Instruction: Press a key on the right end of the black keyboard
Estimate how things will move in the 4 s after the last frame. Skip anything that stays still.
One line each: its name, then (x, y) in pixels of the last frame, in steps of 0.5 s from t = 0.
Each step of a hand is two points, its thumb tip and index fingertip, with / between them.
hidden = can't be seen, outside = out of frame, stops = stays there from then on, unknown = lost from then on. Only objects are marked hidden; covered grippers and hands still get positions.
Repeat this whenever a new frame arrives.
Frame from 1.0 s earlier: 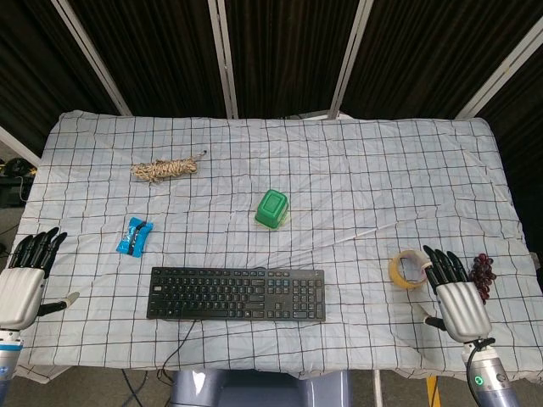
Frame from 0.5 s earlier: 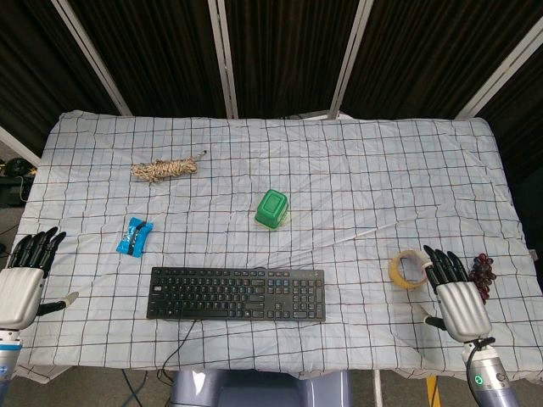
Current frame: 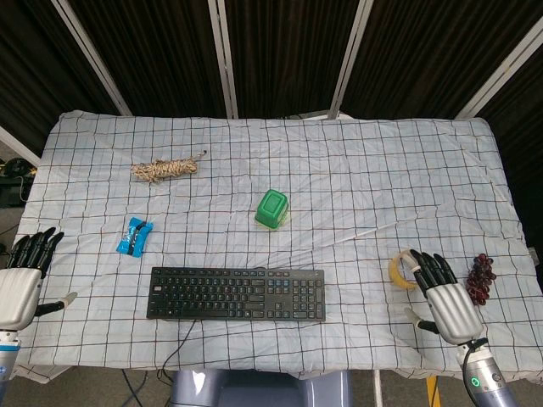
right robot hand: (406, 309)/(403, 254) (380, 335)/(356, 289) (366, 333)/(340, 294) (349, 333)/(325, 297) (336, 333)/(314, 299) (332, 327)/(307, 299) (328, 330)/(305, 299) (328, 328)/(305, 299) (344, 313)/(325, 282)

